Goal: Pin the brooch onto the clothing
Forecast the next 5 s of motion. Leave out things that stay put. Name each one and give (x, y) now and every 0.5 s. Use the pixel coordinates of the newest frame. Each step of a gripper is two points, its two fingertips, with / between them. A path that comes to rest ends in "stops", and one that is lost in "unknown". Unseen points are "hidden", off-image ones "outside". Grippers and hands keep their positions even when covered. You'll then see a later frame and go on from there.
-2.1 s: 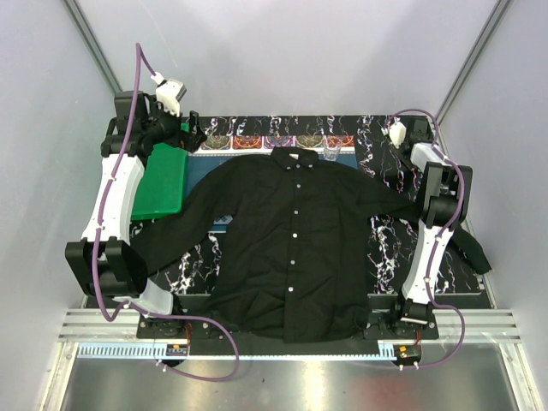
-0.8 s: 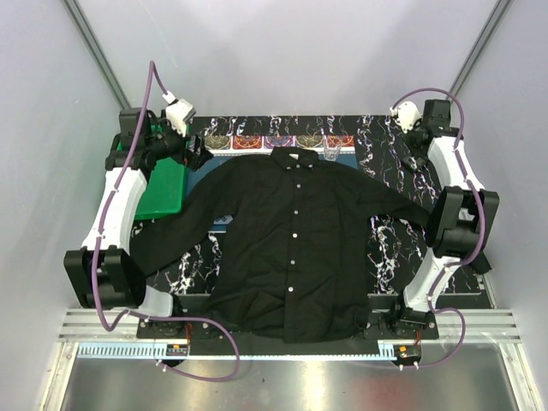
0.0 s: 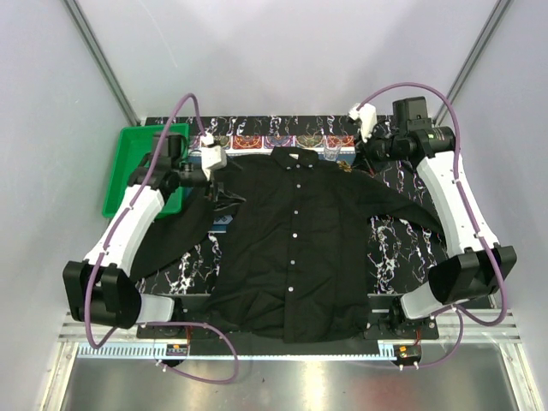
gold brooch: (344, 166) (307, 170) (300, 169) (295, 168) (294, 169) (282, 171) (269, 172) (266, 178) (268, 181) (272, 182) (274, 181)
left gripper: (242, 170)/(246, 200) (271, 169)/(270, 199) (282, 164)/(279, 189) (291, 160)/(287, 182) (291, 168)/(292, 174) (279, 171)/(281, 176) (266, 172)/(269, 178) (263, 177)/(267, 182) (265, 180)/(269, 185) (269, 181)/(272, 186) (271, 181)/(274, 185)
right gripper: (350, 165)/(351, 168) (315, 170)/(315, 172) (309, 169)/(310, 172) (303, 168)/(304, 171) (301, 169)/(302, 173) (301, 158)/(300, 173) (301, 147)/(298, 174) (289, 159)/(288, 187) (279, 170)/(281, 196) (278, 173)/(279, 191) (278, 172)/(278, 192)

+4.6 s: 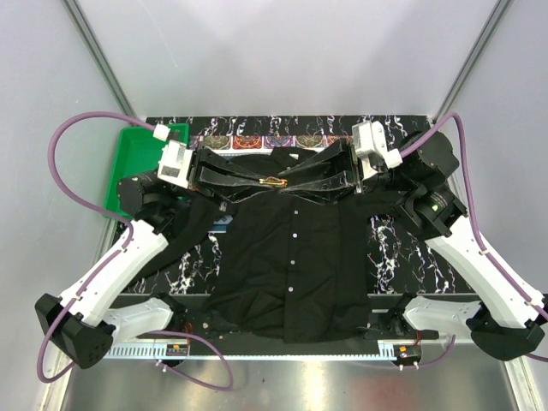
left gripper: (271, 181)/(273, 186) (271, 181)/(275, 185) (270, 180)/(273, 185) (270, 177)/(273, 186) (272, 173)/(273, 187) stops
right gripper: (278, 175)/(278, 190) (277, 170)/(278, 193) (277, 177)/(277, 186) (278, 178)/(278, 183) (277, 178)/(278, 182) (277, 177)/(277, 181) (274, 179)/(276, 182) (275, 176)/(277, 181) stops

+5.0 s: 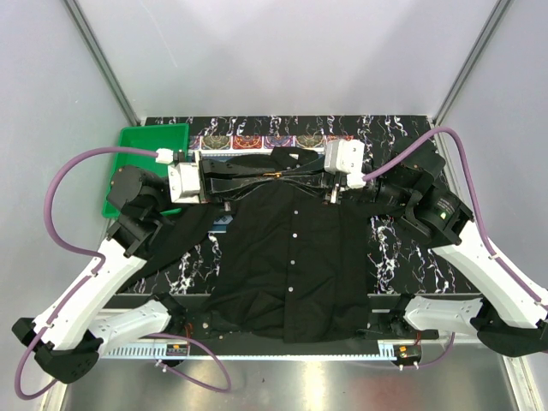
left gripper: (276, 171)/(275, 178) (273, 164)/(274, 184) (268, 156)/(263, 181) (261, 159)/(264, 184) (260, 161)/(260, 179) (263, 165)/(264, 175) (264, 167)/(265, 173) (267, 169)/(266, 174) (268, 170)/(268, 176) (268, 166)/(267, 183) (269, 166)/(268, 182)

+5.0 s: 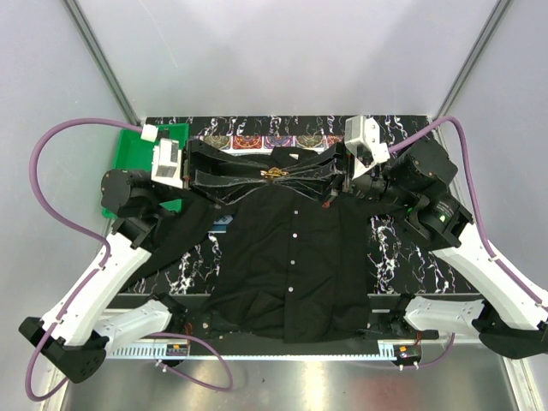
gold brooch: (274, 173) (274, 173) (277, 173) (274, 168) (272, 162) (271, 154) (271, 153) (272, 151) (271, 150) (267, 149) (266, 148)
left gripper: (269, 166)/(268, 182) (271, 167)/(271, 182) (271, 172)/(271, 177) (267, 167)/(267, 173) (265, 160)/(265, 166) (265, 154)/(265, 159) (265, 152)/(265, 158) (265, 152)/(266, 157) (264, 151)/(265, 156) (261, 150)/(263, 155) (260, 149)/(261, 153)
right gripper: (278, 171)/(273, 178) (278, 171)/(273, 178) (277, 165)/(272, 187) (288, 155)/(279, 186) (291, 149)/(285, 179) (281, 147)/(283, 168) (276, 145)/(272, 169) (270, 152)/(267, 165) (275, 151)/(274, 156) (280, 148)/(283, 153) (289, 145)/(286, 158)

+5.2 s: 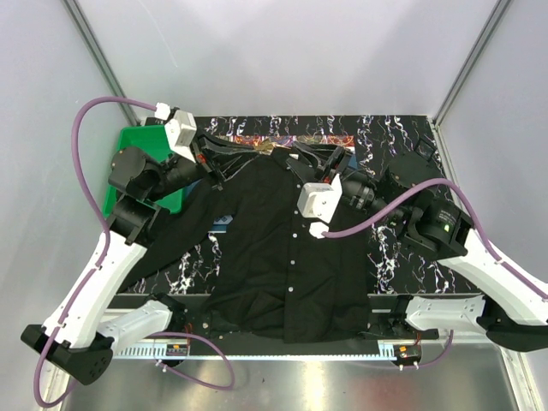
gold brooch: (265, 147) (257, 147) (258, 149) (258, 150) (258, 151) (257, 154) stops
left gripper: (259, 148)/(260, 152) (251, 149)/(253, 153) (253, 150)/(255, 155) (253, 149)/(257, 162) (253, 149)/(259, 167) (255, 148)/(264, 168) (258, 149)/(264, 166) (261, 150)/(265, 165) (261, 149)/(265, 161) stops
right gripper: (294, 143)/(287, 160) (282, 142)/(277, 159) (282, 140)/(275, 153) (279, 142)/(274, 152) (275, 144)/(273, 151) (273, 148)/(271, 153) (272, 151)/(270, 156) (271, 154)/(269, 158) stops

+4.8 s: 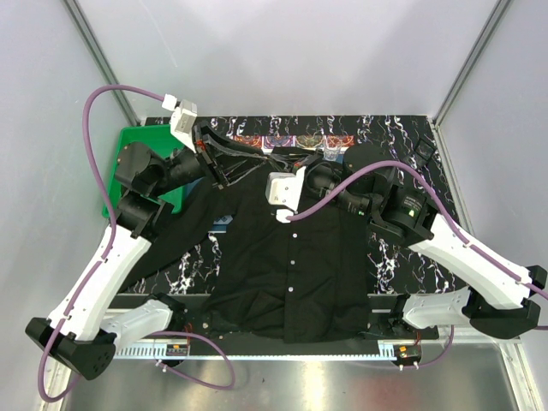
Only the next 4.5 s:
gold brooch: (258, 157) (258, 157) (255, 156) (234, 149) (201, 137) (207, 157) (208, 164) (209, 169) (211, 174) (212, 175)
left gripper: (263, 152)/(266, 160) (264, 153)/(267, 160) (262, 151)/(263, 156) (239, 143)/(240, 146) (204, 130)/(205, 132) (211, 150)/(211, 152) (213, 156)/(213, 159) (214, 161)/(214, 163) (216, 166)/(216, 168) (216, 167)/(216, 169)
right gripper: (268, 155)/(268, 159) (268, 155)/(268, 159) (271, 146)/(270, 157) (281, 145)/(283, 160) (294, 155)/(306, 168) (271, 157)/(272, 169) (264, 162)/(266, 175) (258, 166)/(261, 180) stops

